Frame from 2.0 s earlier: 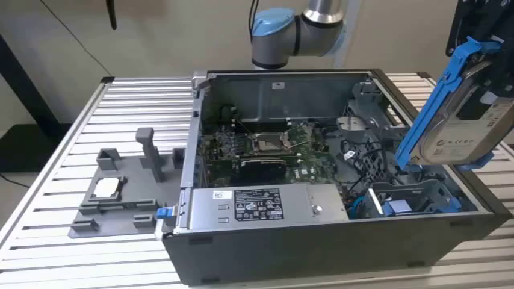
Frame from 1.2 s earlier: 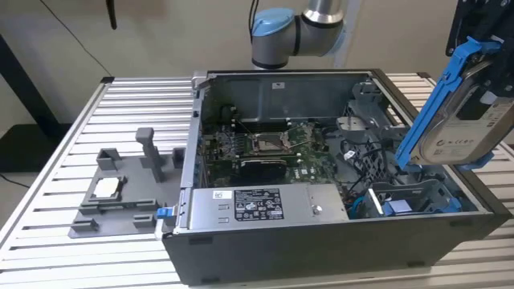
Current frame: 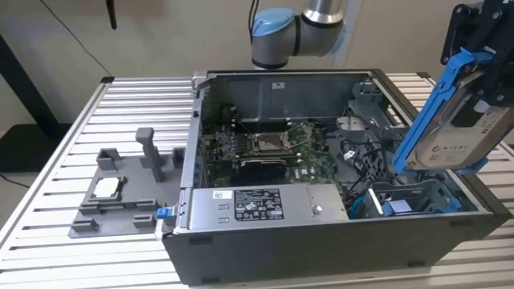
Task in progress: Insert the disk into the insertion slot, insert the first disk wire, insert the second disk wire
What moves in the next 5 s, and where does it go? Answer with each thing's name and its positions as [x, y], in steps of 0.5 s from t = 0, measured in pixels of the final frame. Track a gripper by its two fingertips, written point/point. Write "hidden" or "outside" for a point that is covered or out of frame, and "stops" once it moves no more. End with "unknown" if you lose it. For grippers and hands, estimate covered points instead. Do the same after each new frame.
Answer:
hard disk in blue caddy: [463, 119] [458, 123] [455, 125] [451, 129] [447, 135] [443, 139] [441, 143] [439, 146] [435, 153] [433, 156] [431, 160]
gripper: [446, 112]/[459, 125] [442, 116]/[454, 128] [438, 115]/[449, 128] [435, 119]/[446, 132] [432, 125]/[442, 138] [429, 130]/[439, 143] [426, 135]/[436, 147] [424, 139]/[434, 152] [421, 143]/[431, 156] [419, 147]/[428, 160] [417, 150]/[426, 163]

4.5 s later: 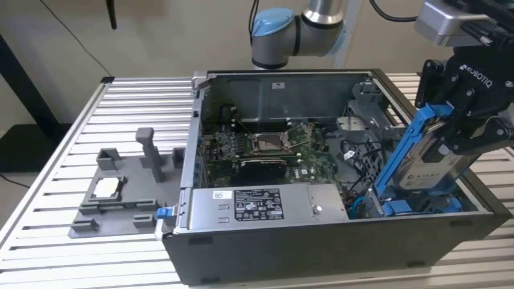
hard disk in blue caddy: [433, 156] [431, 160] [428, 164] [425, 169] [423, 173] [420, 177] [419, 180] [415, 186] [400, 210] [397, 215] [397, 215]
gripper: [419, 147]/[428, 160] [417, 150]/[426, 163] [415, 154]/[424, 167] [413, 158]/[421, 171] [410, 163]/[418, 176] [407, 167]/[415, 180] [405, 169]/[414, 182] [405, 170]/[413, 183] [404, 167]/[415, 185] [405, 163]/[418, 184] [408, 157]/[422, 178]

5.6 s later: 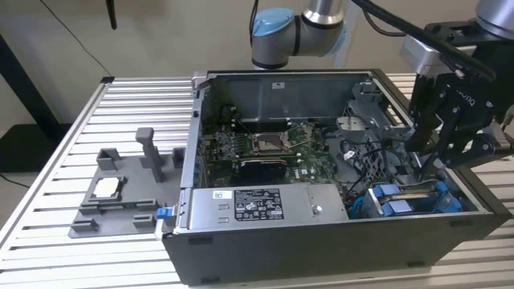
gripper: [411, 152]/[425, 173] [415, 145]/[429, 166] [420, 143]/[434, 164] [421, 142]/[435, 162] [422, 141]/[436, 161] [421, 141]/[434, 160] [423, 146]/[429, 154] [429, 153]/[433, 158] [431, 155]/[435, 160] stops

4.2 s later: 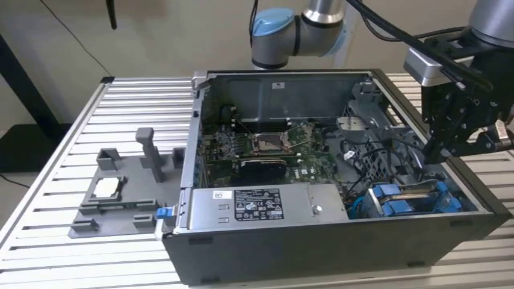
gripper: [430, 156]/[434, 161] [429, 157]/[433, 162] [428, 159]/[432, 164] [427, 160]/[430, 165] [426, 162]/[429, 167] [425, 165]/[429, 170] [426, 167]/[430, 172] [426, 168]/[430, 173] [425, 171]/[428, 176] [425, 174]/[428, 179] [424, 176]/[428, 181]

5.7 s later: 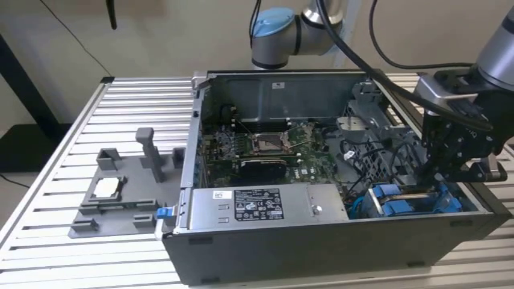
gripper: [424, 178]/[428, 183] [424, 179]/[427, 184] [423, 180]/[427, 185] [423, 180]/[426, 185] [422, 181]/[425, 187] [422, 182]/[425, 187] [422, 178]/[427, 188] [424, 175]/[430, 184] [427, 171]/[433, 180] [429, 165]/[435, 174] [428, 158]/[434, 167]

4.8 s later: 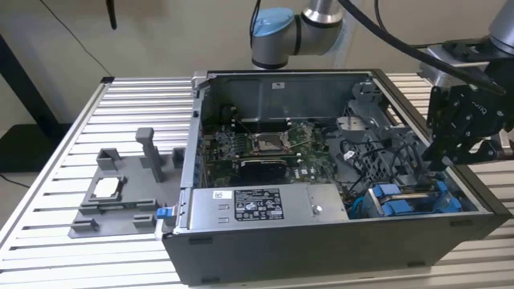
gripper: [429, 161]/[435, 170] [426, 153]/[432, 162] [422, 146]/[428, 154] [415, 141]/[421, 149] [408, 139]/[414, 147] [401, 137]/[406, 146] [397, 135]/[402, 143] [395, 134]/[400, 142] [394, 135]/[399, 143] [389, 133]/[394, 140] [389, 134]/[394, 141]

